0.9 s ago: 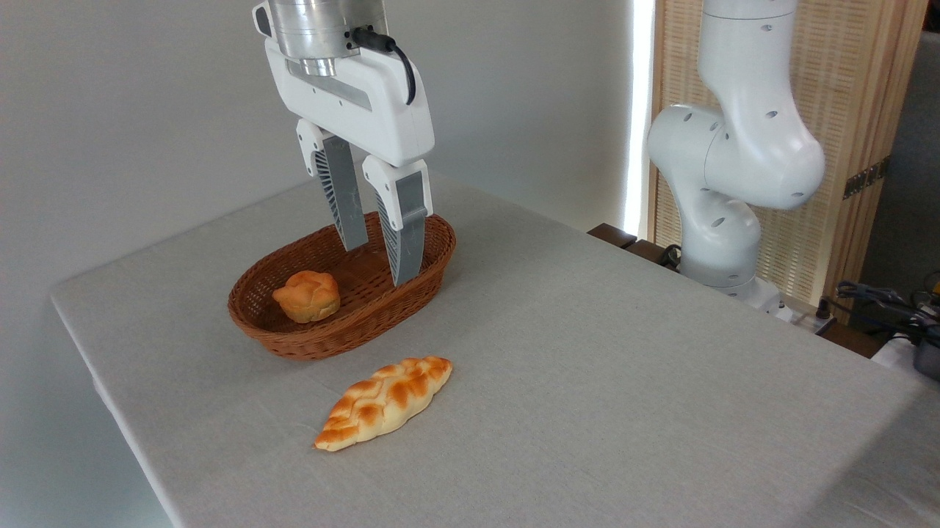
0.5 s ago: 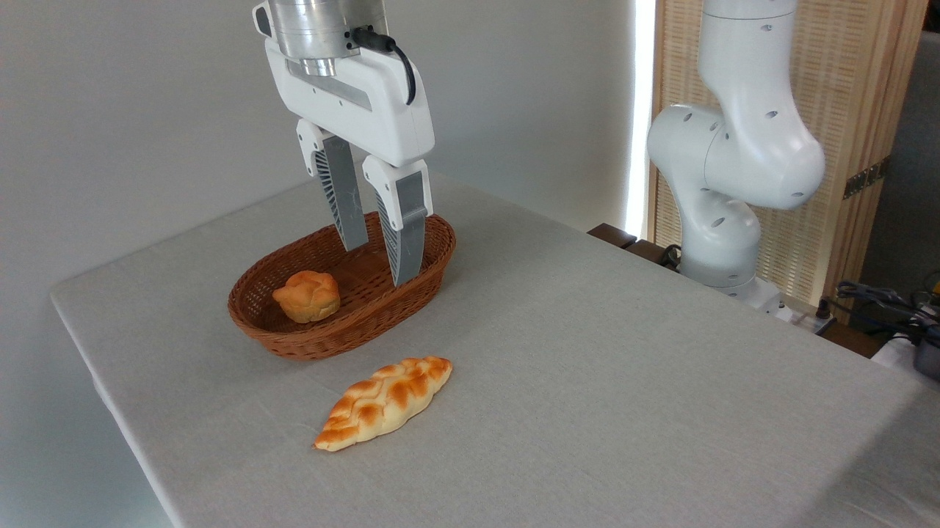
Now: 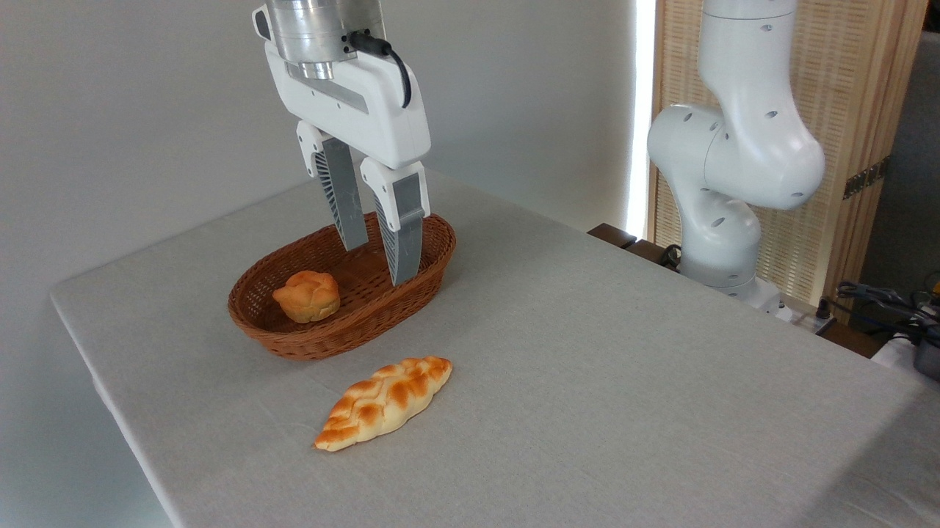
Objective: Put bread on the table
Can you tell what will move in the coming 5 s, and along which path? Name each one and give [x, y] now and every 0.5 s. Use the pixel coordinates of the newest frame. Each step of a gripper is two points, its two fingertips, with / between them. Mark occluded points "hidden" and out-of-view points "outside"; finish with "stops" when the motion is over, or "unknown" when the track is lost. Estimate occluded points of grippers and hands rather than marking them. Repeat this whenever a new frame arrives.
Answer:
round golden bread bun: [307, 296] [307, 296] [307, 296] [307, 296] [307, 296] [307, 293] [308, 292] [315, 279] [386, 265] [451, 283] [484, 317]
robot gripper: [354, 248]/[402, 283] [330, 238]/[367, 272] [305, 252]/[334, 286] [295, 272]/[320, 305] [294, 282]/[317, 313] [297, 284]/[316, 309] [300, 286]/[315, 305] [308, 276]/[322, 290] [378, 267]/[389, 279] [442, 284]/[450, 297] [476, 314]/[483, 329]

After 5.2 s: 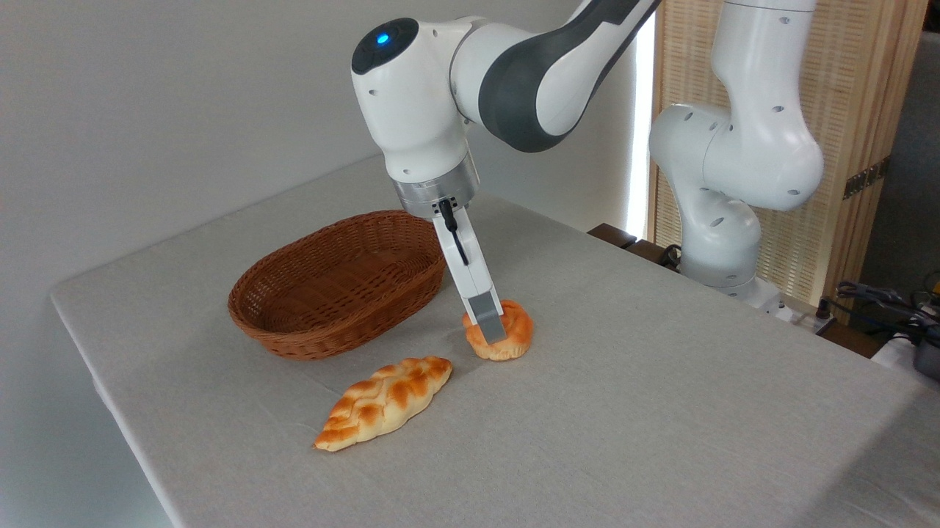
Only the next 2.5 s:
robot gripper: [489, 326]/[496, 342] [472, 302]/[482, 337] [401, 259]/[432, 299] [358, 232]/[404, 270] stops

